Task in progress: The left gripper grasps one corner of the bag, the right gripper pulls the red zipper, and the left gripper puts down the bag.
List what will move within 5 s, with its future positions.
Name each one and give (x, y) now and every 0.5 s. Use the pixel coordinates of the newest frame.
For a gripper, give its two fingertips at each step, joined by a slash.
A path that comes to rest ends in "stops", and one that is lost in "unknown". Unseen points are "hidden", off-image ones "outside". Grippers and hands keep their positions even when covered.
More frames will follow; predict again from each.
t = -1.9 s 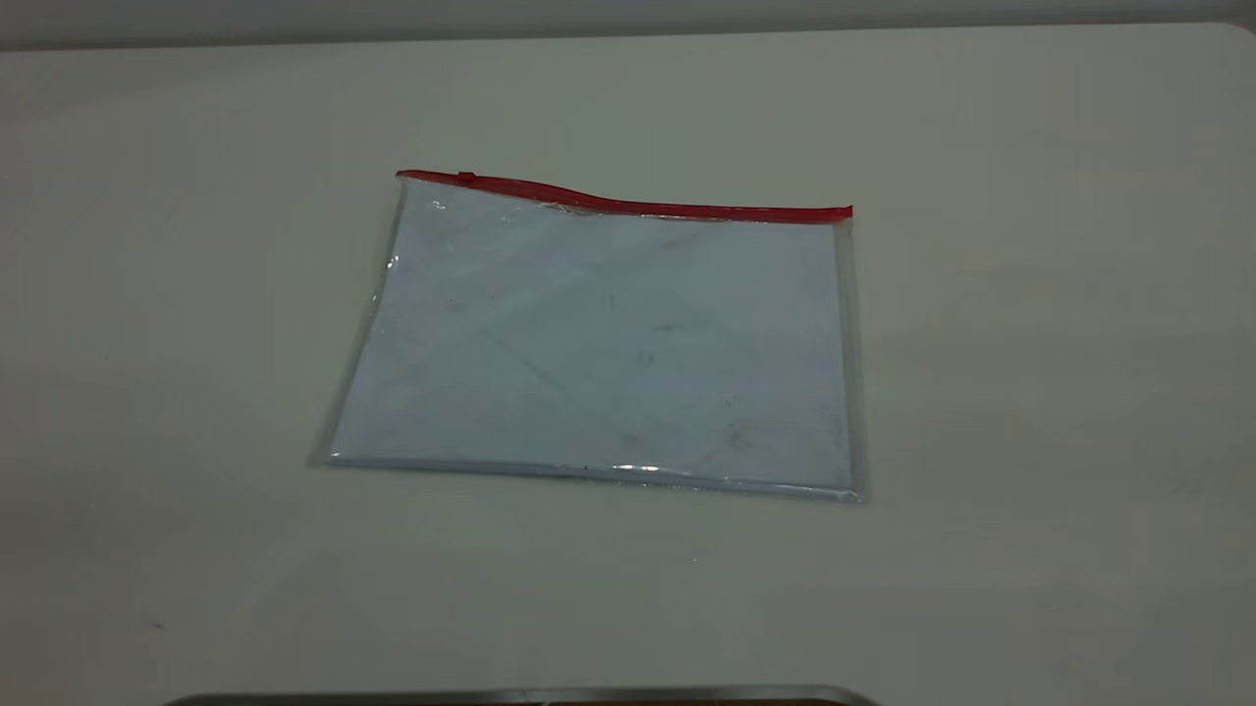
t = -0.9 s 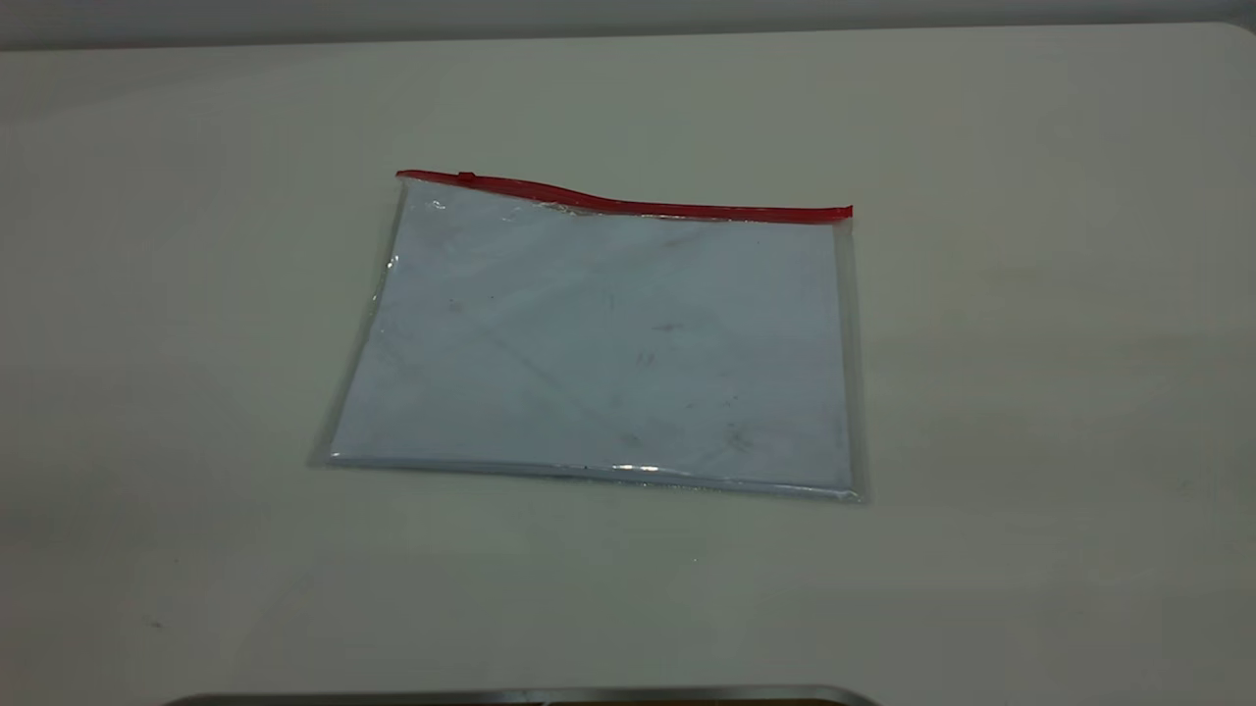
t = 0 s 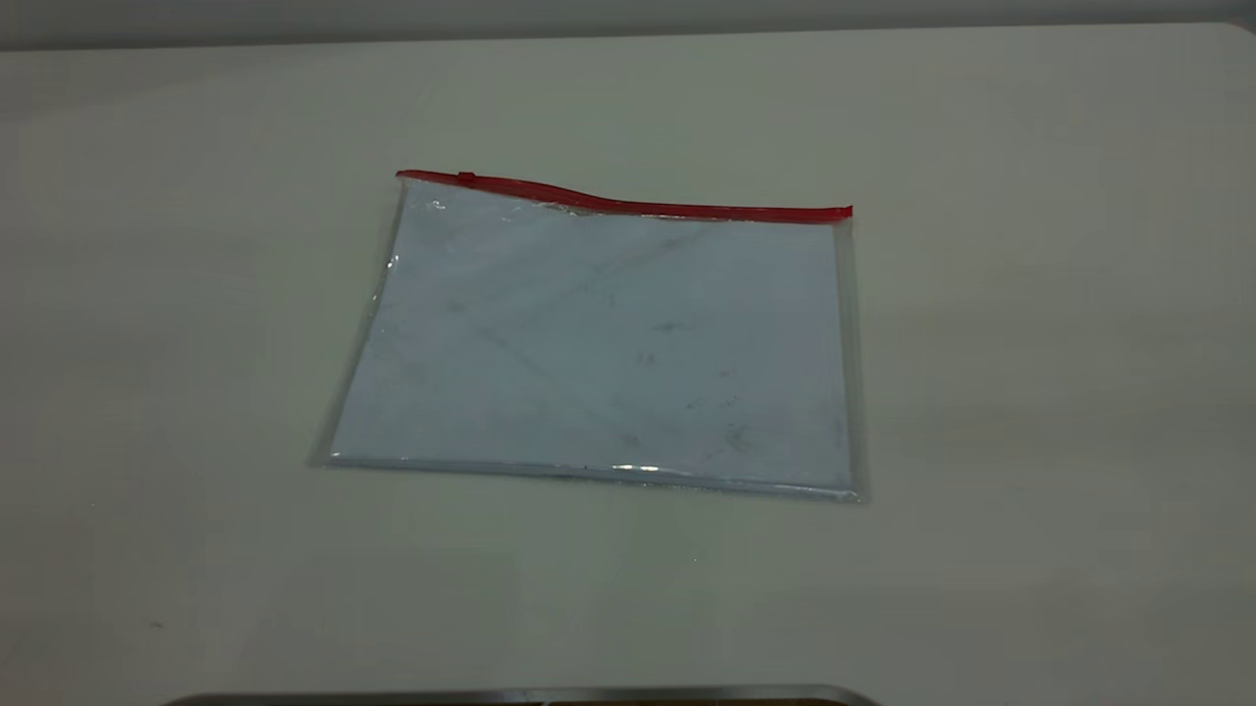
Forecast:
clear plastic bag with red zipper: (605, 339) (605, 339) (605, 339) (605, 339) (605, 339) (605, 339) (605, 339) (606, 336) (602, 329) (539, 323) (538, 320)
robot's left gripper: outside outside outside (229, 126)/(298, 111) (345, 197)/(400, 185) (384, 201)/(434, 189) (404, 219)/(451, 206) (425, 233)/(469, 219) (468, 201)/(472, 202) (444, 159)/(444, 164) (442, 134)/(440, 139)
robot's right gripper: outside outside outside outside (839, 118)/(897, 94) (774, 149)/(826, 125) (761, 152)/(812, 128) (761, 153)/(812, 127) (749, 156)/(796, 133) (607, 99)/(640, 74) (489, 122)/(525, 99)

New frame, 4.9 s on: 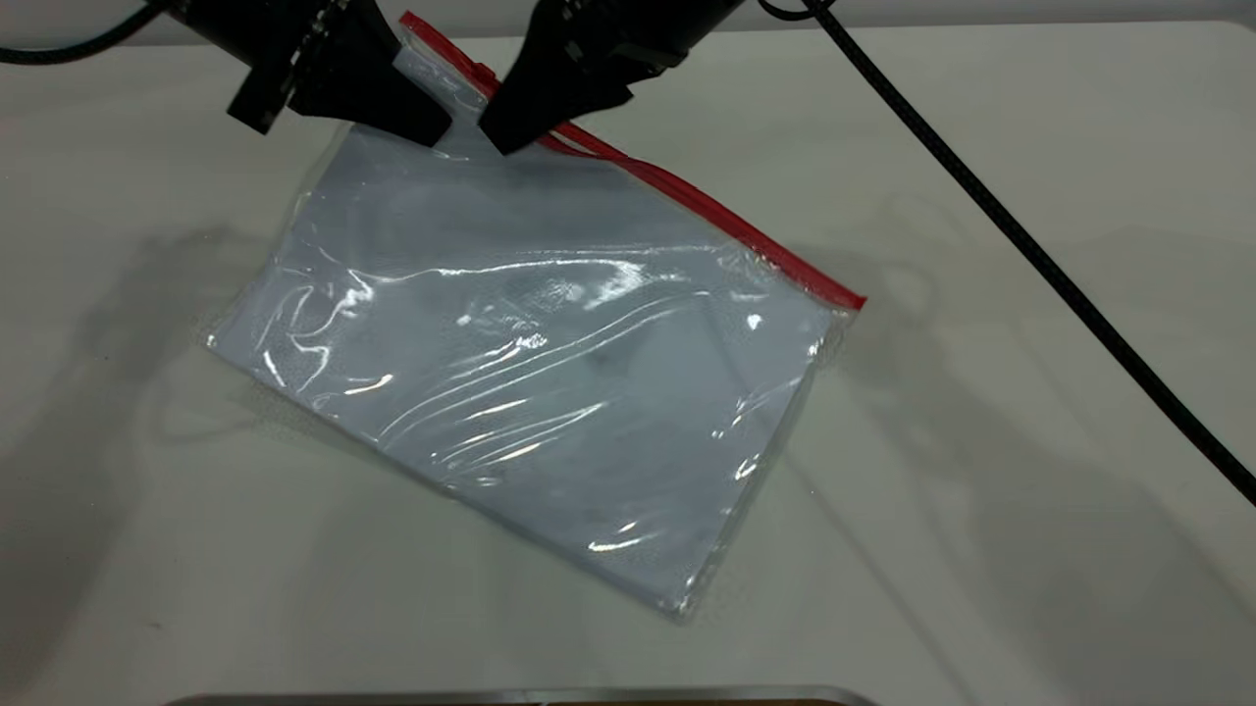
clear plastic bag with red zipper: (536, 318) (549, 335) (560, 347) (562, 344) (564, 347) (557, 349) (543, 341) (524, 326) (519, 317) stops
robot's left gripper: (445, 128)/(444, 133) (466, 150)/(464, 155) (481, 133)/(479, 138) (486, 127)/(485, 132) (495, 131)/(495, 135) (493, 128)/(493, 132) (488, 109)/(487, 113) (475, 109)/(474, 112) (470, 101)/(470, 105) stops
robot's right gripper: (496, 130)/(532, 106) (478, 96)/(519, 78) (493, 89)/(505, 84) (501, 84)/(504, 83) (529, 111)/(531, 110) (539, 120)/(542, 118) (532, 108)/(536, 106) (533, 110)/(540, 106) (534, 115)/(544, 109) (514, 94)/(527, 90) (503, 82)/(518, 78)

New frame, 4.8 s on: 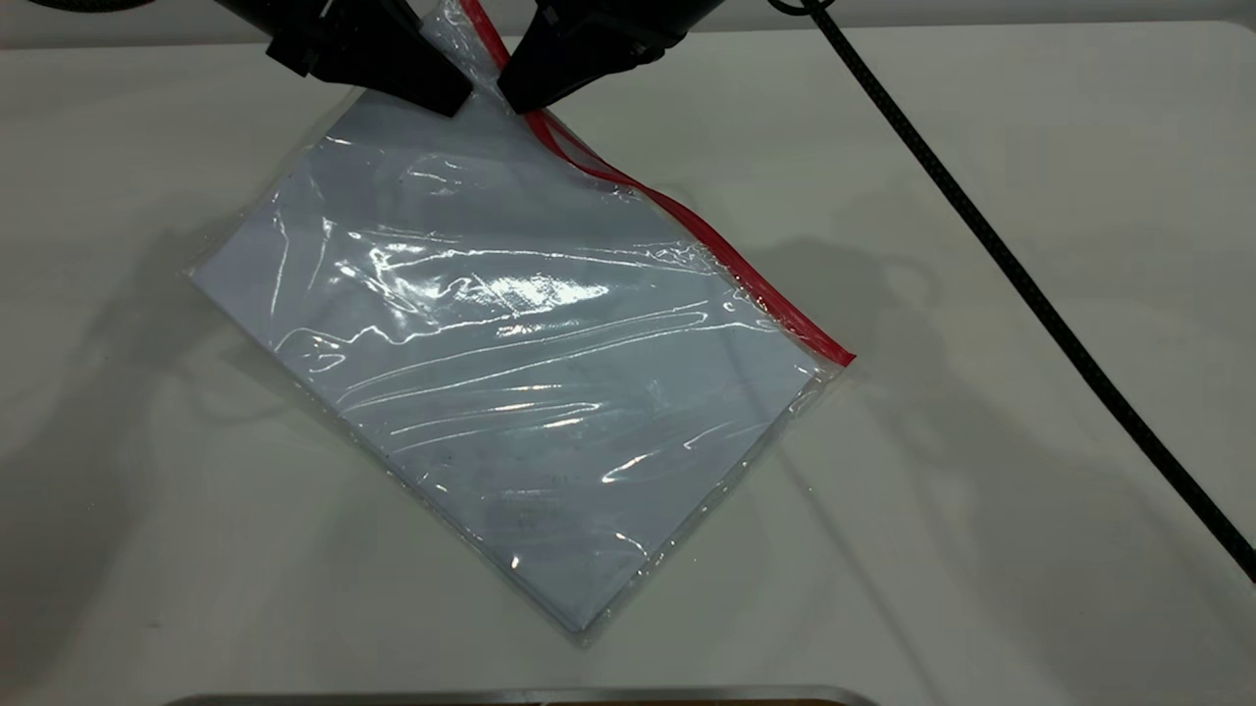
clear plastic bag with red zipper: (516, 312) (513, 316) (510, 321) (506, 325) (504, 324) (503, 323) (504, 323) (505, 322) (503, 320) (495, 316) (489, 317)
robot's left gripper: (468, 95)/(467, 98) (468, 96)/(468, 99) (469, 97)/(469, 100) (468, 106)/(468, 109) (468, 103)/(469, 106) (471, 102)/(471, 104) (475, 97)/(475, 99) (472, 102)/(472, 104) (473, 103)/(473, 105) (433, 88)/(433, 90) (413, 101)/(413, 103)
robot's right gripper: (509, 88)/(523, 84) (508, 81)/(511, 80) (523, 99)/(526, 98) (536, 133)/(538, 132) (547, 130)/(550, 129) (574, 153)/(576, 152) (607, 176)/(610, 174) (616, 190)/(619, 188) (651, 206)/(654, 204) (676, 226)/(679, 223) (723, 262)/(725, 259)

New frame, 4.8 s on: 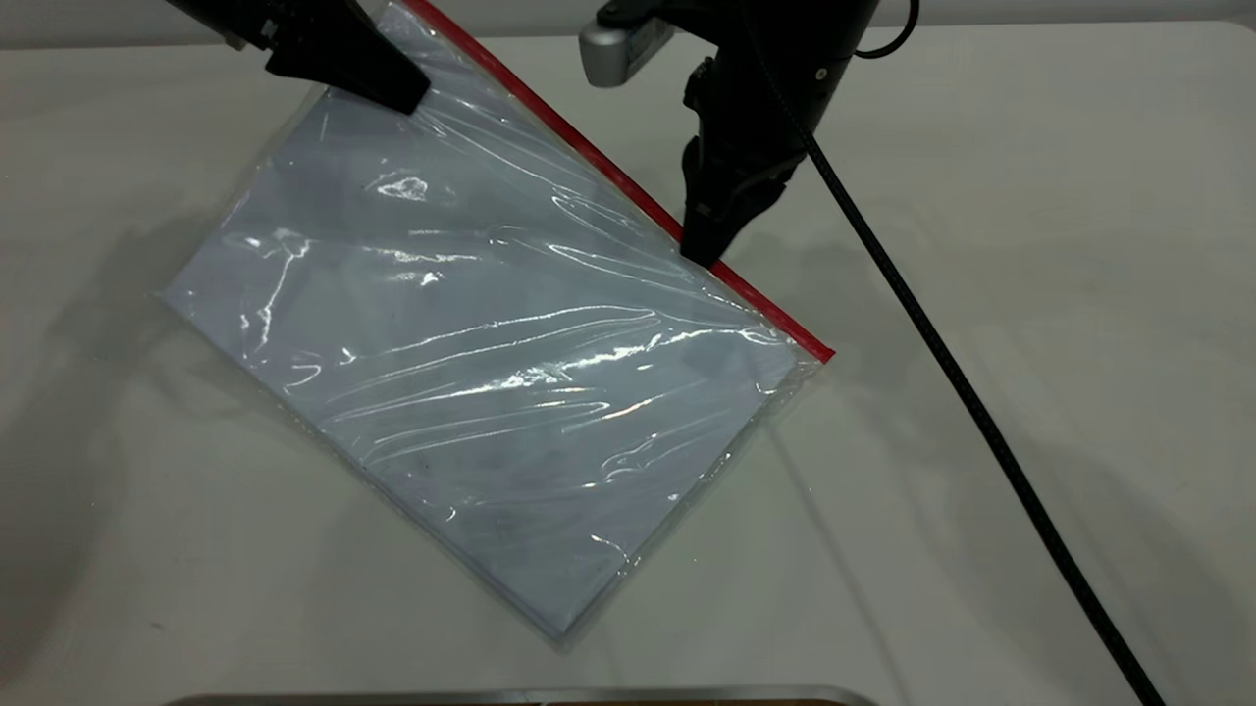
clear plastic bag with red zipper: (489, 314) (490, 323) (491, 332) (493, 341) (480, 358) (489, 381) stops
robot's left gripper: (418, 96)/(418, 98) (404, 111)/(404, 114) (384, 129)/(384, 131) (368, 142)/(367, 145) (356, 137)/(356, 152) (312, 66)/(347, 91) outside outside outside outside outside
robot's right gripper: (704, 251)/(706, 248) (772, 282)/(774, 278) (811, 298)/(813, 295) (826, 303)/(827, 299) (814, 313)/(822, 293) (760, 249)/(788, 205) outside outside outside outside outside

